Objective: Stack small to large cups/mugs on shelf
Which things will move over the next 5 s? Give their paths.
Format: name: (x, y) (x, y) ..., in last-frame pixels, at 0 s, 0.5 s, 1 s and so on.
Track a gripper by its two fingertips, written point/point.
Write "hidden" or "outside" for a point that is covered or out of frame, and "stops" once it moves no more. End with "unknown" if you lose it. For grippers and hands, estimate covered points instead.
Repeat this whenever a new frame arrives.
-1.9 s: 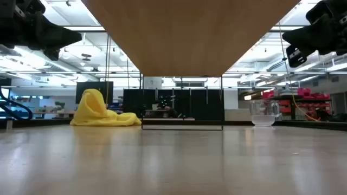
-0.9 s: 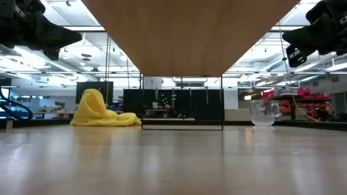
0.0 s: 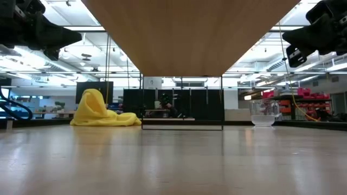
robot's left gripper: (81, 37)/(80, 36) (81, 37)/(80, 36) (81, 37)/(80, 36) (80, 26)/(80, 24) (81, 22)/(80, 20) (81, 23)/(81, 21) (81, 24)/(81, 22) (81, 25)/(81, 24) (82, 27)/(82, 26) stops
robot's right gripper: (273, 27)/(273, 28) (273, 27)/(273, 28) (273, 22)/(272, 23) outside outside outside (276, 17)/(277, 17) (263, 65)/(265, 65) (250, 80)/(253, 80) (252, 81)/(257, 82) (247, 90)/(252, 90)

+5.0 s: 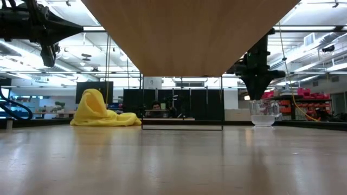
robot's right gripper: (247, 90)/(252, 90) (244, 92)/(249, 92) (244, 98)/(248, 98) (244, 94)/(247, 95) (246, 95)/(248, 95) (254, 86)/(255, 86) (249, 27)/(249, 27) outside (194, 12)/(194, 12) (188, 14)/(188, 14) (184, 5)/(184, 5)

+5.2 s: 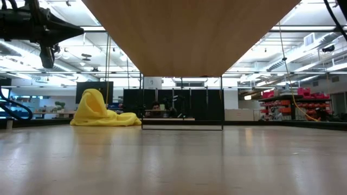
robot's left gripper: (82, 31)/(82, 30) (82, 33)/(82, 33) (82, 34)/(82, 33) (82, 34)/(82, 32) (78, 15)/(77, 12) outside (119, 0)/outside (154, 7)/(154, 3) (170, 17)/(171, 14) (174, 24)/(174, 23) (174, 32)/(174, 31)
robot's right gripper: (181, 9)/(181, 9) (178, 9)/(179, 10) (171, 4)/(175, 10) outside outside (233, 12)/(234, 14) (214, 30)/(215, 31) (209, 27)/(209, 28) (206, 30)/(206, 31) (202, 33)/(202, 34) (206, 23)/(206, 24)

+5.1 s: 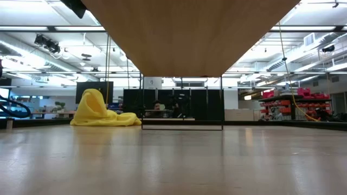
robot's left gripper: (174, 32)/(175, 30) (174, 29)/(175, 28) (174, 29)/(175, 28) (170, 27)/(170, 26) (155, 28)/(156, 27) (155, 29)/(156, 28) (152, 28)/(153, 27) outside outside outside outside
robot's right gripper: (206, 21)/(206, 22) (229, 15)/(229, 16) (220, 34)/(220, 35) (219, 34)/(219, 35) (216, 32)/(216, 32) (213, 33)/(213, 33) (220, 27)/(220, 28) outside outside outside outside

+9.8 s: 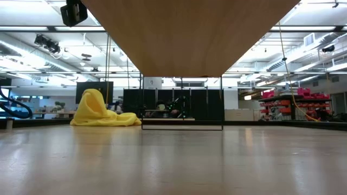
robot's left gripper: outside (110, 0)/outside (110, 1)/outside (110, 1)/outside (110, 1)/outside (110, 1)/outside (110, 1)/outside (107, 7)/(107, 4) (104, 7)/(104, 5) stops

